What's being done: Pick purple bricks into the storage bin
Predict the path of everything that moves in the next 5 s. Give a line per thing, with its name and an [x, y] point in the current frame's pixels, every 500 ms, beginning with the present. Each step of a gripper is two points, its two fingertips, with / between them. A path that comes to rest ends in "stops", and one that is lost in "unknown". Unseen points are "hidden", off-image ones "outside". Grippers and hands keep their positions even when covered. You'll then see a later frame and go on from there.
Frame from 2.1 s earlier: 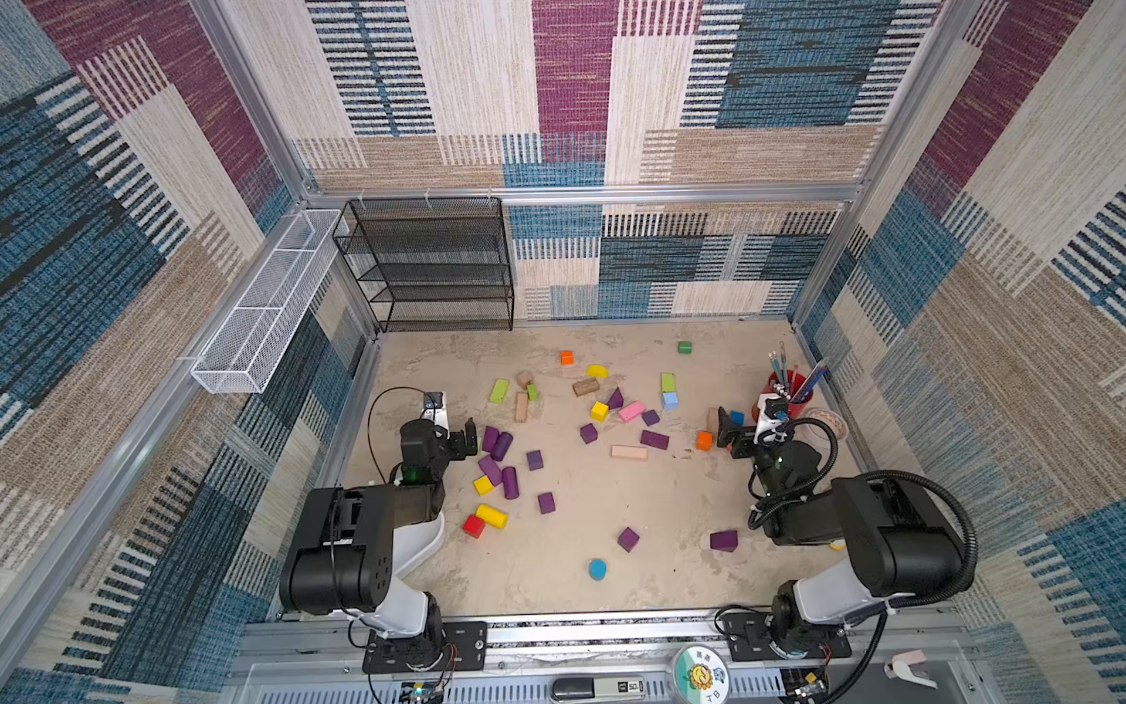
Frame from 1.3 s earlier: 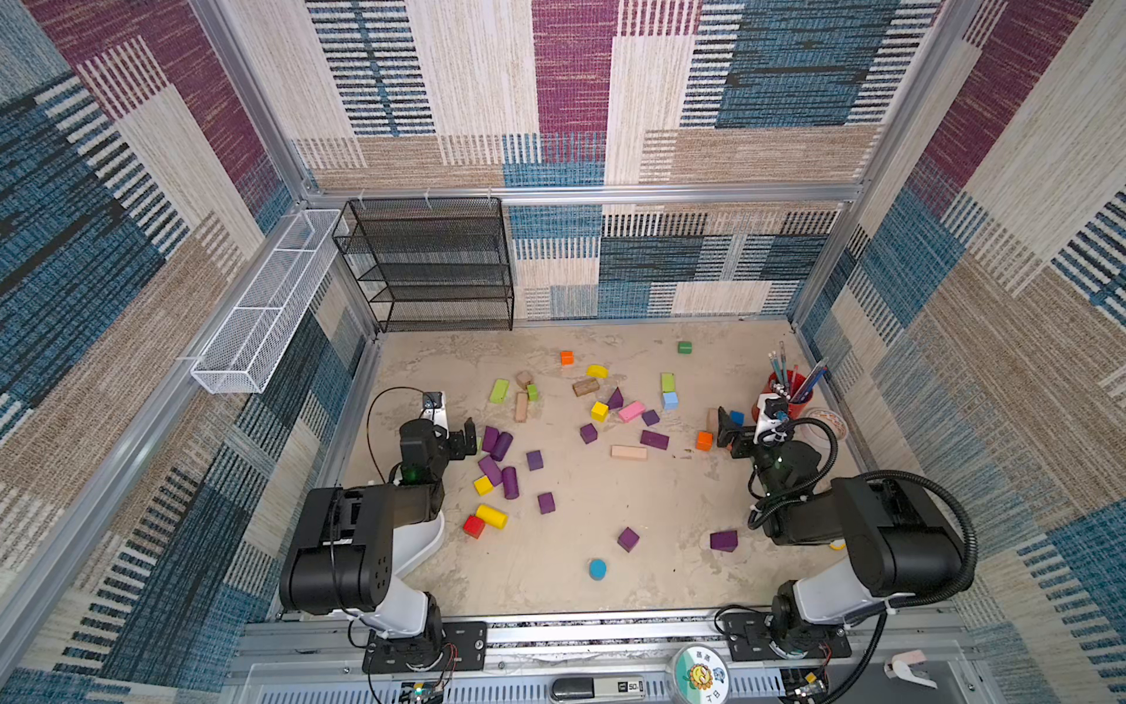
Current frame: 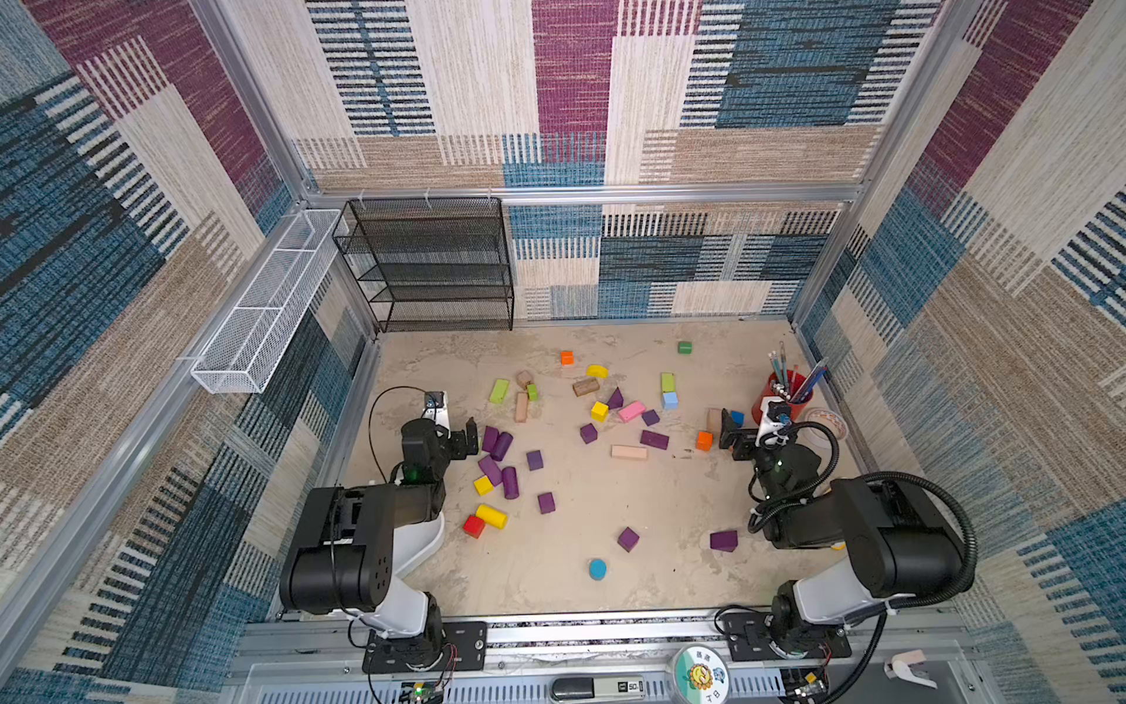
white storage bin: [373, 542] [373, 542] [373, 542] [373, 542] [373, 542] [373, 542] [373, 542] [374, 536] [376, 525] [392, 486] [412, 444]
robot's left gripper: [429, 421]/[472, 420] [431, 424]/[475, 424] [427, 402]/[472, 401] [418, 390]/[462, 386] [424, 438]/[458, 430] [424, 494]/[452, 484] [424, 507]/[447, 493] [429, 498]/[435, 493] [426, 470]/[429, 468] [435, 434]/[436, 431] [443, 396]/[451, 381]
robot's right gripper: [725, 411]/[769, 410] [727, 413]/[772, 413] [732, 398]/[779, 400] [736, 373]/[781, 380] [690, 377]/[730, 383] [651, 399]/[690, 399] [634, 413]/[672, 408] [630, 419]/[666, 413] [628, 421]/[665, 414] [622, 421]/[658, 412] [618, 424]/[652, 413]

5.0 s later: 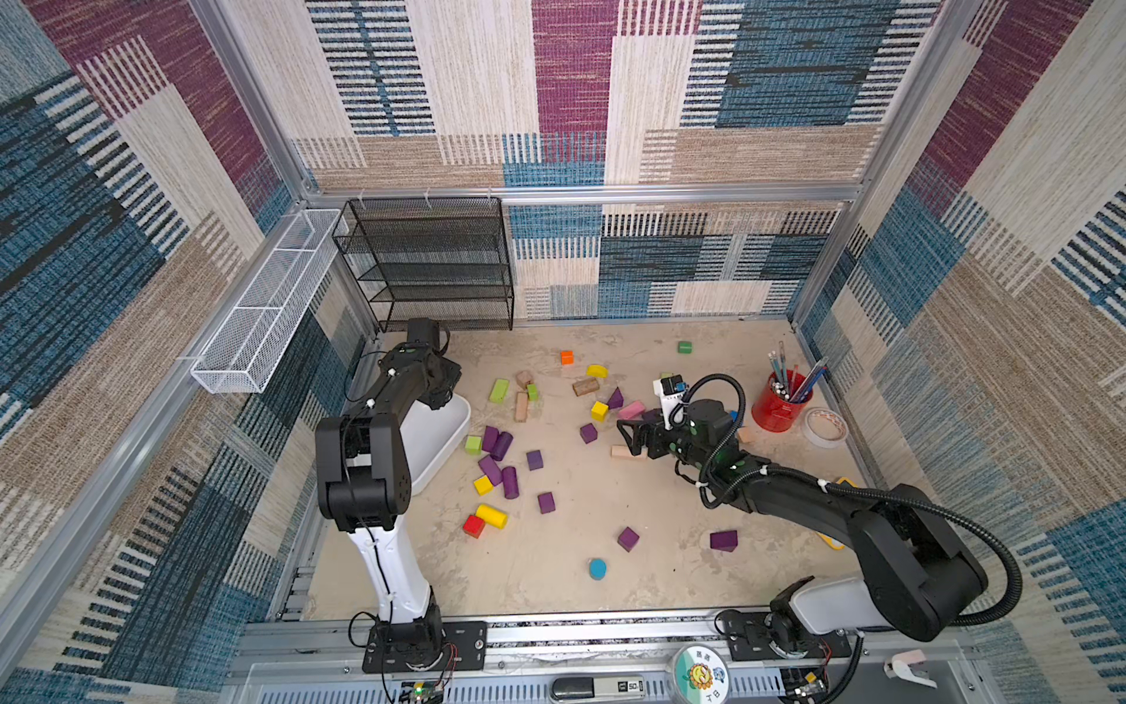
robot's left gripper: [443, 396]/[451, 381] [439, 407]/[459, 386] [466, 418]/[495, 411] [490, 441]/[520, 441] [493, 476]/[522, 475] [497, 486]/[522, 485] [510, 481]/[531, 480] [508, 479]/[528, 476] [513, 483]/[531, 481] [515, 481]/[529, 479] [509, 464]/[523, 462]
robot's right gripper: [618, 424]/[652, 413] [615, 416]/[651, 405] [624, 418]/[662, 410] [627, 429]/[665, 422] [631, 448]/[668, 441] [629, 457]/[666, 449] [624, 459]/[659, 448] stops

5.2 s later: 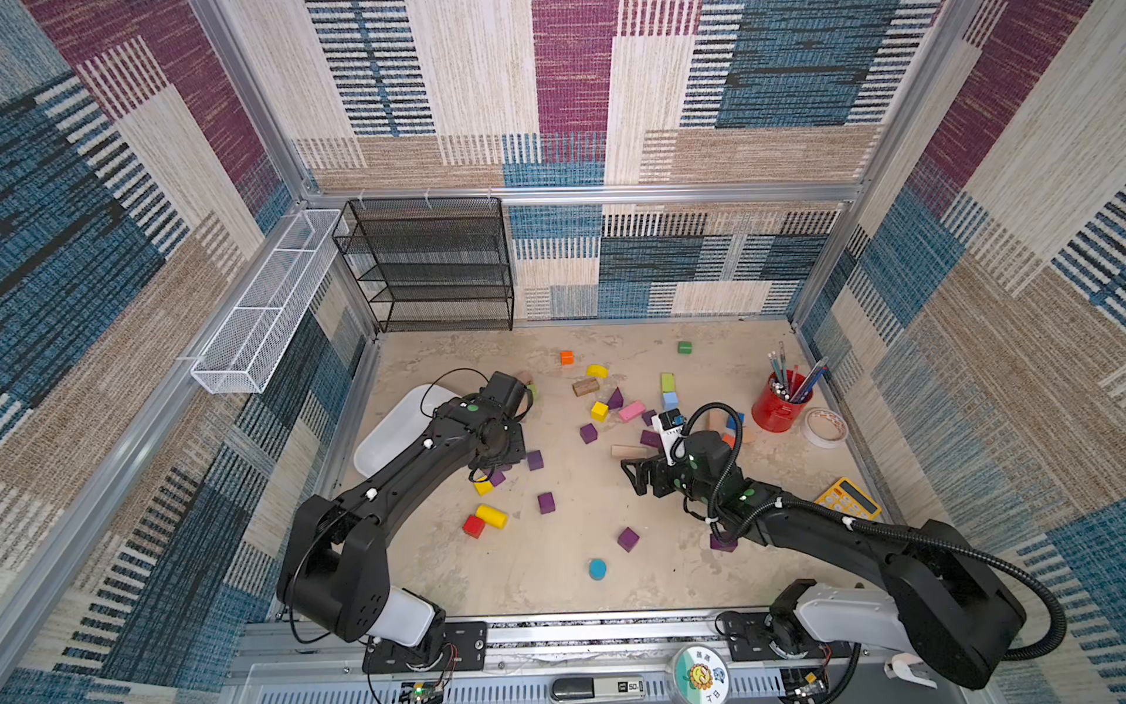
purple cylinder brick: [500, 463] [468, 446] [447, 433] [443, 420] [438, 412] [441, 414] [444, 415] [447, 417] [447, 417] [447, 417] hidden
robot's left gripper: [497, 457]/[511, 454] [460, 442]/[474, 436] [443, 436]/[456, 428] [440, 424]/[451, 416] [435, 416]/[445, 407] [442, 420]/[451, 411] [439, 423]/[452, 409] [429, 424]/[451, 404] [431, 417]/[459, 400] [454, 414]/[487, 410] [480, 436]/[510, 443]
robot's right gripper: [622, 464]/[657, 451] [619, 476]/[651, 460] [597, 475]/[625, 447] [577, 466]/[604, 434] [579, 474]/[605, 440] [584, 477]/[610, 443] [584, 477]/[610, 443] [582, 473]/[609, 441] [585, 470]/[613, 440] stops

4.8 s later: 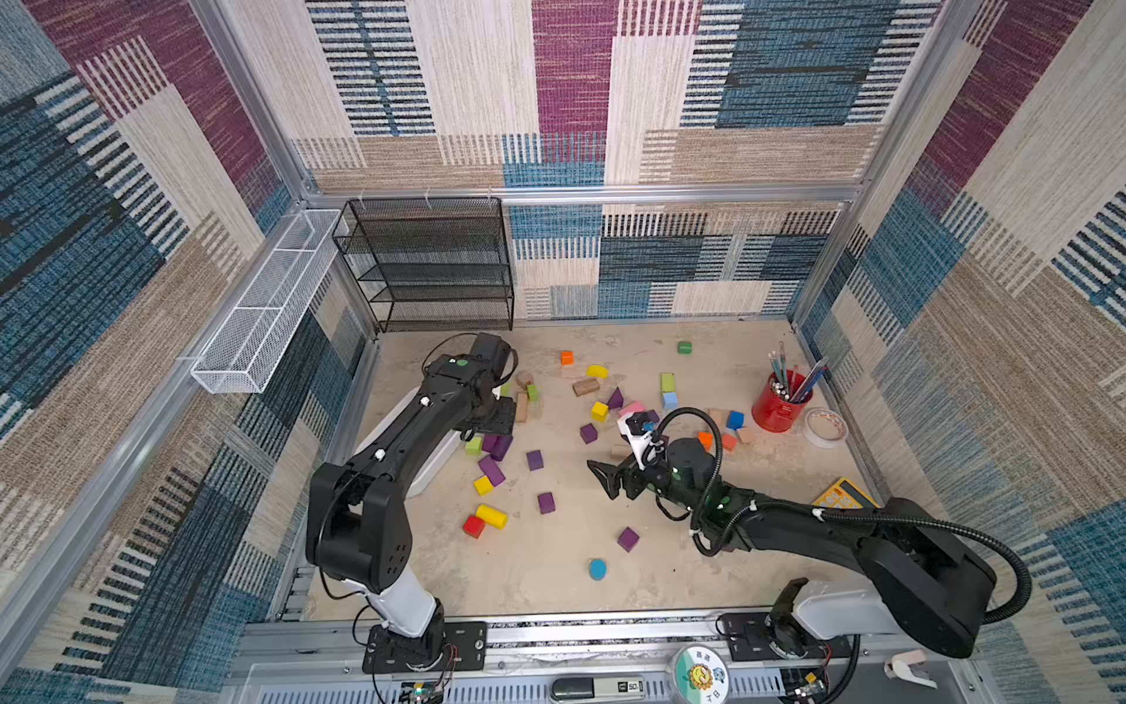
purple cylinder brick: [501, 445] [501, 445] [501, 445] [501, 445] [501, 445] [501, 445] [501, 447] [501, 446] [498, 442] [479, 435] [431, 431]
robot's left gripper: [474, 424]/[506, 428] [486, 441]/[515, 450] [491, 443]/[518, 451] [488, 443]/[514, 450] [486, 445]/[511, 450] [489, 448]/[510, 452] [495, 451]/[512, 454] [496, 453]/[511, 455] [497, 446]/[510, 449] [483, 428]/[497, 429] [437, 418]/[452, 415]

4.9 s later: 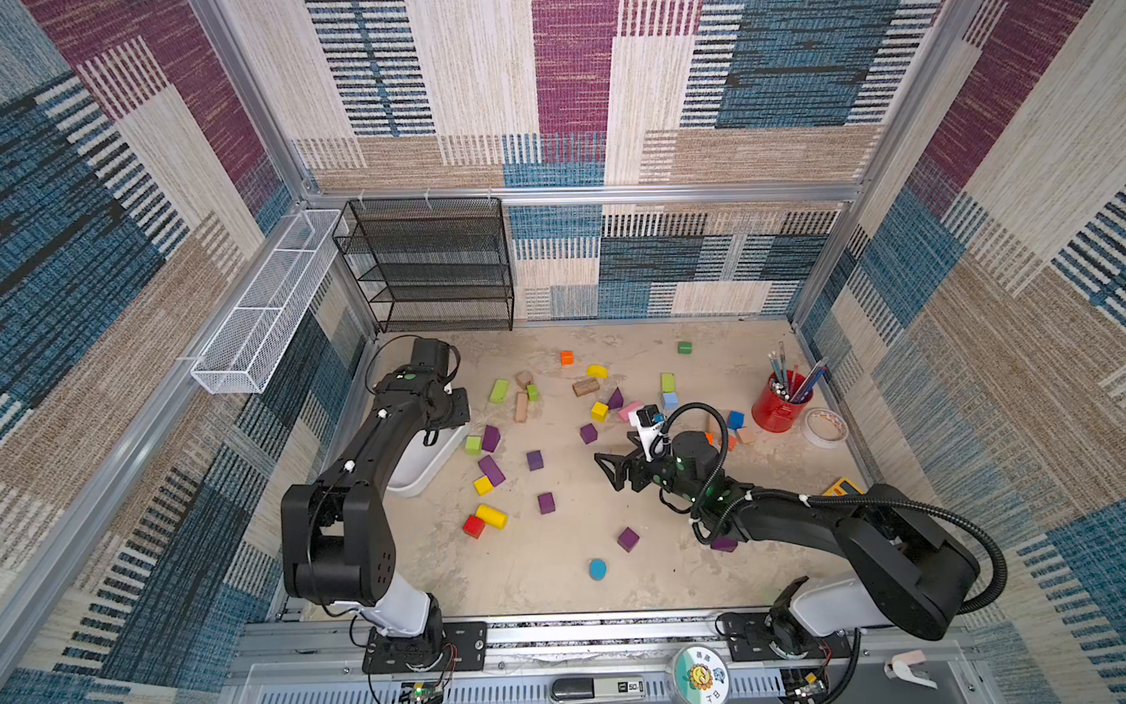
purple cylinder brick: [436, 431] [412, 431] [413, 426] [422, 424] [422, 426] [415, 427] hidden [412, 429] stops
robot's left gripper: [445, 418]/[460, 415] [415, 427]/[429, 422] [416, 427]/[430, 422] [418, 431]/[432, 427] [418, 432]/[432, 429] [407, 419]/[432, 412] [421, 416]/[452, 407] [462, 441]/[495, 435] [490, 461]/[520, 456] [501, 465]/[525, 459] [489, 466]/[511, 457]

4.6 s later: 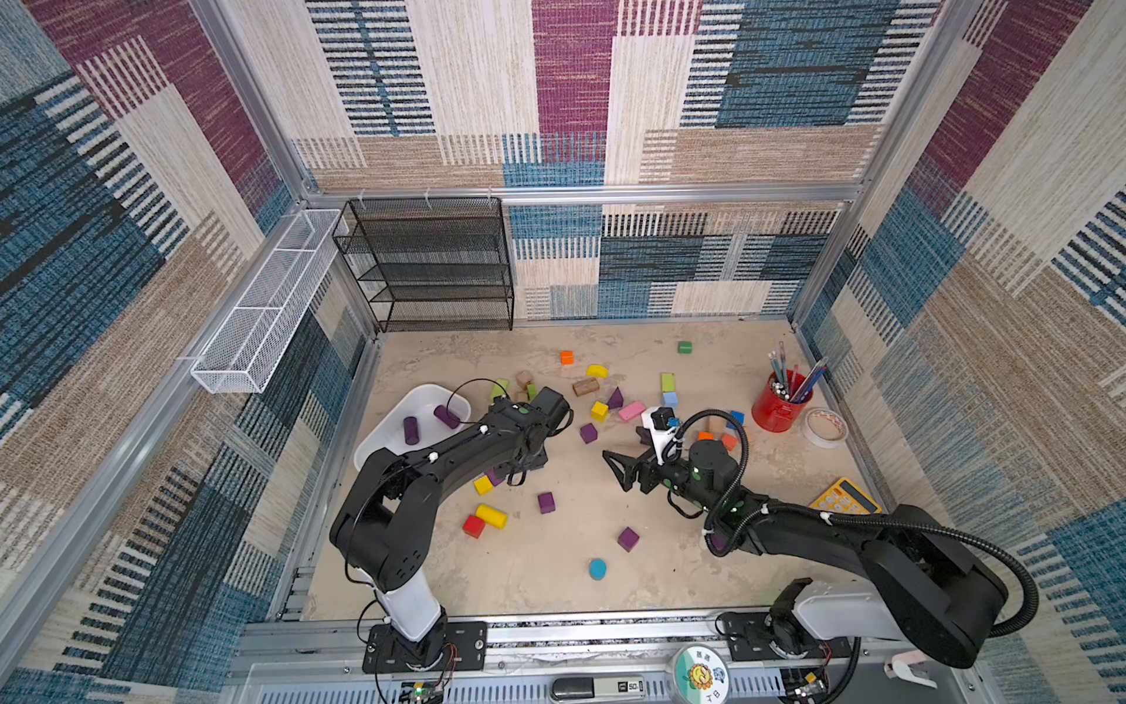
purple rectangular brick: [491, 470] [491, 470] [491, 470] [491, 470] [493, 468] [492, 464] [483, 451] [454, 437] [432, 432] stops
robot's left gripper: [500, 465]/[524, 458] [486, 467]/[509, 458] [478, 470]/[500, 460] [481, 474]/[499, 465] [486, 467]/[499, 461] [486, 463]/[499, 457] [478, 442]/[492, 437] [447, 426]/[461, 420] [421, 433]/[435, 426] [419, 425]/[432, 418] [419, 424]/[432, 417]

